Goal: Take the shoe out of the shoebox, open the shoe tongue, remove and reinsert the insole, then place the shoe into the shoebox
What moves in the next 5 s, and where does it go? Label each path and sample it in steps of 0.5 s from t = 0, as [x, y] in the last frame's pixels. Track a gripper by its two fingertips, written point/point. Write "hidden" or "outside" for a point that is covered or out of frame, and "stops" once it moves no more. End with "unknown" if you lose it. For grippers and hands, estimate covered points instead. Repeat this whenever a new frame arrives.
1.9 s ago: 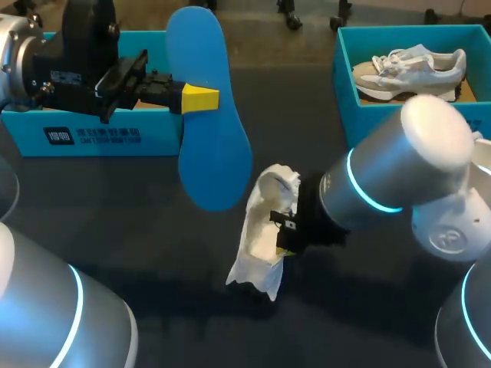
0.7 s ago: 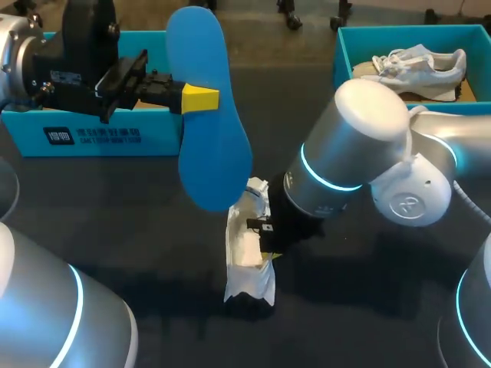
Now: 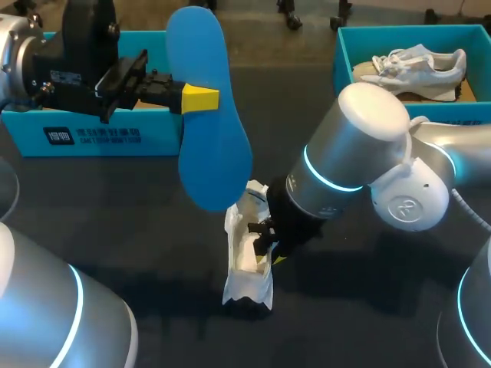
black and blue insole: [208, 112] [208, 112] [208, 112] [208, 112] [203, 103] [198, 95] [196, 94] [200, 108] [210, 125] [224, 136] [229, 147]
robot's left gripper: [219, 97]/[218, 98] [219, 97]/[218, 98] [219, 97]/[218, 98] [219, 97]/[218, 98] [219, 97]/[218, 98] [209, 88]/[209, 90] [206, 90]/[206, 93] [210, 110]/[209, 113] [222, 136]/[222, 139] [228, 148]/[228, 150] [241, 154]/[241, 155]
robot's right gripper: [259, 261]/[269, 262] [250, 242]/[285, 251] [277, 217]/[304, 235] [290, 181]/[305, 206] [289, 165]/[300, 193] [280, 149]/[290, 179] stops

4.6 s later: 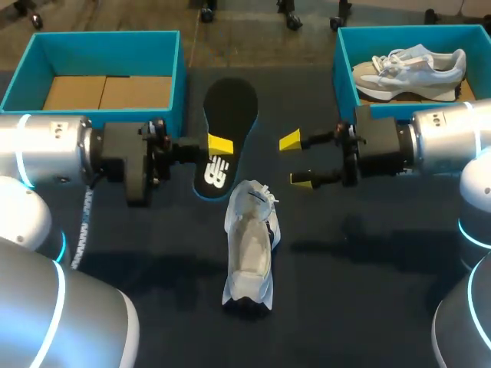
black and blue insole: [226, 138] [230, 149] [233, 161] [237, 172] [240, 175] [243, 174] stops
robot's left gripper: [232, 150]/[232, 151] [241, 153]/[241, 154] [243, 176]/[243, 177] [245, 184]/[245, 185] [248, 188]/[248, 189] [252, 187]/[252, 188] stops
robot's right gripper: [280, 149]/[290, 178] [280, 149]/[290, 178] [280, 147]/[290, 176] [268, 142]/[278, 172] [255, 138]/[265, 169] [248, 142]/[257, 170] [246, 151]/[250, 166] [246, 153]/[249, 164] [246, 153]/[248, 161] [247, 155]/[248, 161] [247, 159]/[248, 160]

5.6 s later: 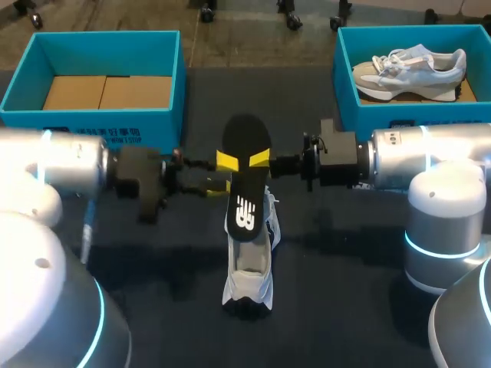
robot's left gripper: [236, 166]/[229, 186] [211, 147]/[192, 167] [222, 94]/[192, 117] [257, 85]/[214, 100] [281, 92]/[231, 100] [280, 89]/[229, 89] [257, 106]/[208, 116] [244, 103]/[205, 128] [222, 121]/[197, 152] [212, 123]/[201, 157] [209, 131]/[208, 164]

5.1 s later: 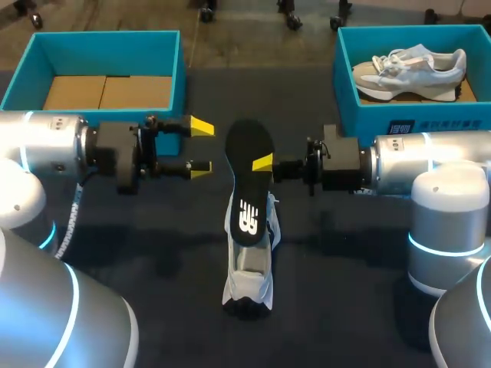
black and blue insole: [249, 181] [249, 181] [249, 181] [250, 181] [250, 181] [250, 181] [243, 187] [217, 205] [199, 238] [196, 252] [194, 267]
robot's left gripper: [214, 133]/[211, 166] [232, 136]/[229, 170] [243, 142]/[241, 167] [246, 148]/[245, 158] [248, 152]/[247, 159] [250, 155]/[249, 157] [243, 159]/[243, 161] [223, 176]/[223, 178] [213, 209]/[212, 211] [212, 216]/[211, 219] [213, 242]/[212, 245]
robot's right gripper: [253, 169]/[253, 170] [253, 169]/[253, 170] [253, 169]/[253, 170] [253, 168]/[253, 170] [253, 169]/[253, 170] [253, 169]/[253, 170] [261, 163]/[263, 176] [286, 167]/[301, 182] [291, 183]/[311, 186] [294, 198]/[314, 183] [299, 244]/[311, 208]

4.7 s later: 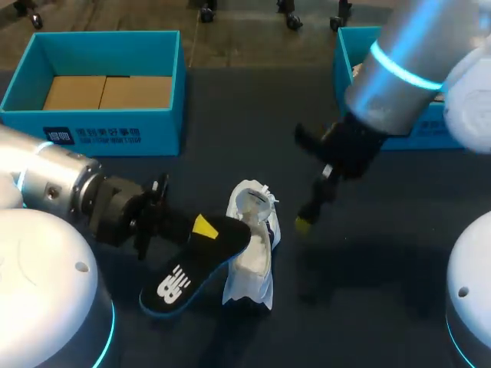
black and blue insole: [196, 264] [193, 269] [199, 281] [206, 292] [211, 288] [215, 284] [216, 281] [220, 278] [228, 273] [238, 268] [245, 266]
robot's left gripper: [215, 237]/[214, 239] [214, 244]/[213, 247] [218, 266]/[217, 269] [223, 268]/[223, 271] [232, 265]/[232, 268] [234, 266]/[233, 269] [235, 266]/[234, 269] [237, 263]/[236, 266] [240, 260]/[240, 263] [243, 258]/[243, 261] [249, 256]/[248, 259]
robot's right gripper: [300, 227]/[316, 201] [298, 243]/[309, 204] [282, 269]/[290, 227] [285, 278]/[293, 237] [281, 282]/[288, 241] [275, 286]/[282, 246] stops

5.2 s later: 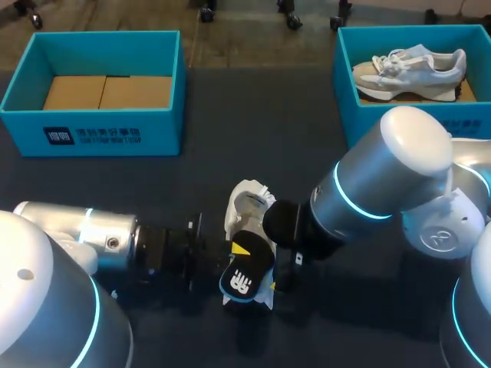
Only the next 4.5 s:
black and blue insole: [248, 265] [247, 271] [248, 264] [249, 256] [249, 251] [249, 248] [249, 245] [250, 241] stops
robot's left gripper: [249, 256]/[248, 258] [248, 251]/[246, 261] [253, 252]/[251, 265] [253, 258]/[252, 261] [254, 254]/[254, 256] [257, 243]/[253, 264] [253, 258]/[252, 261] [253, 252]/[252, 255] [256, 247]/[253, 259] [255, 257]/[254, 259]

